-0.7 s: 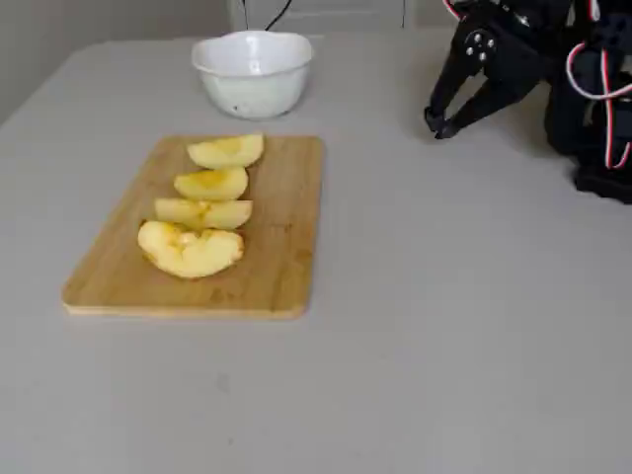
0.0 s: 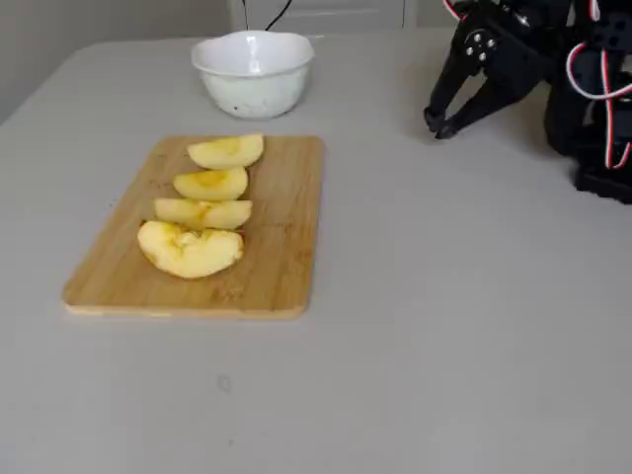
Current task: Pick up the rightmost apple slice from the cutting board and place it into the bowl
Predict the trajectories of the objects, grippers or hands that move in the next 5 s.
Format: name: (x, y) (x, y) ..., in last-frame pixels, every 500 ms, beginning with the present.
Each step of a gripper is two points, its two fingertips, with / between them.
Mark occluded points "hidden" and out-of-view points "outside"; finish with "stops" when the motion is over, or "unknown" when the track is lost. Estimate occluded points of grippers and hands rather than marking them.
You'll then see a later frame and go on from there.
red-skinned apple slice: (226, 152) (226, 152) (226, 152) (226, 152) (226, 152) (227, 151) (230, 146) (233, 141) (235, 142) (229, 115) (217, 70)
black robot gripper: (433, 130)/(438, 137) (433, 130)/(438, 137) (433, 132)/(438, 138) (430, 129)/(435, 135) (353, 120)/(383, 122) (255, 120)/(316, 116) (233, 127)/(285, 118) (211, 135)/(255, 120) (214, 149)/(253, 130) (210, 126)/(247, 107) (198, 75)/(234, 62)

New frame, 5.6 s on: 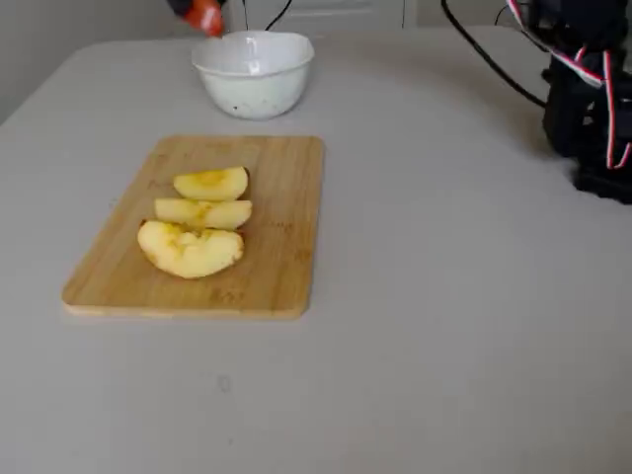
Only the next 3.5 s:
red-skinned apple slice: (202, 16) (226, 32) (236, 52) hidden hidden hidden hidden hidden
black robot gripper: (183, 15)/(219, 7) (205, 16)/(242, 17) (202, 23)/(258, 33) (179, 0)/(257, 10) outside outside (421, 40)/(426, 47) (431, 107)/(436, 114)

